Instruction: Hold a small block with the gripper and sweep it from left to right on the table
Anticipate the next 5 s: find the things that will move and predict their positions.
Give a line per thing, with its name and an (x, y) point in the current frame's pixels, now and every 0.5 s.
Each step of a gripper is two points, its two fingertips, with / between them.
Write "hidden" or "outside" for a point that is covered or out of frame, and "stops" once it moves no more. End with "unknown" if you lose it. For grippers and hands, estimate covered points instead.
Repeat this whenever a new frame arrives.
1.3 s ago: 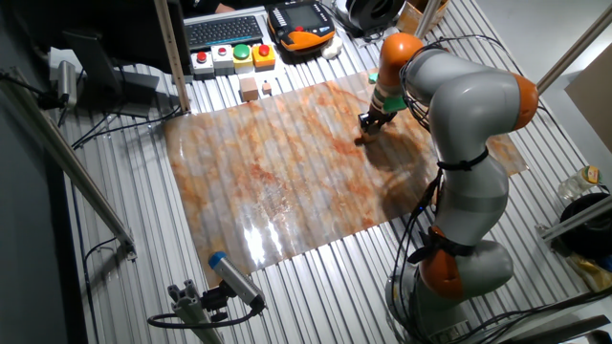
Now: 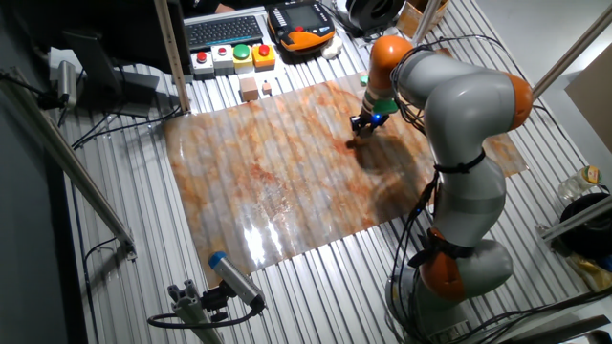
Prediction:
small wooden block: (362, 135) (359, 136) (356, 138) (353, 140) (350, 141) (347, 143) (344, 144) (341, 145) (338, 147) (335, 148) (333, 149)
gripper: (356, 133)/(368, 131) (352, 134)/(364, 132) (349, 136)/(360, 134) (345, 137)/(357, 136) (342, 139)/(354, 138) (339, 140)/(351, 139) (336, 141)/(348, 140) (333, 143)/(345, 143) (331, 145)/(343, 145) (328, 147)/(340, 147) (325, 149)/(337, 149)

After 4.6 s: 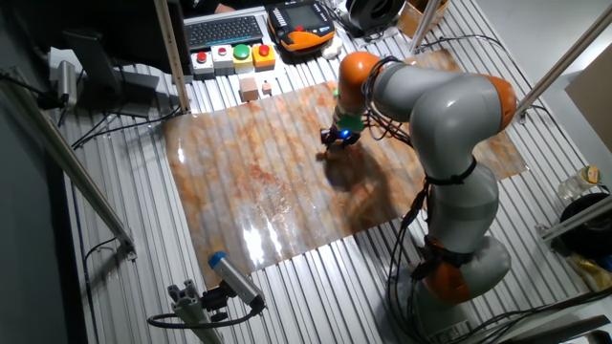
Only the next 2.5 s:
gripper: (327, 148)/(339, 149) (325, 149)/(337, 149) (323, 147)/(338, 149) (323, 142)/(346, 145) (337, 130)/(353, 130) (353, 125)/(360, 124)

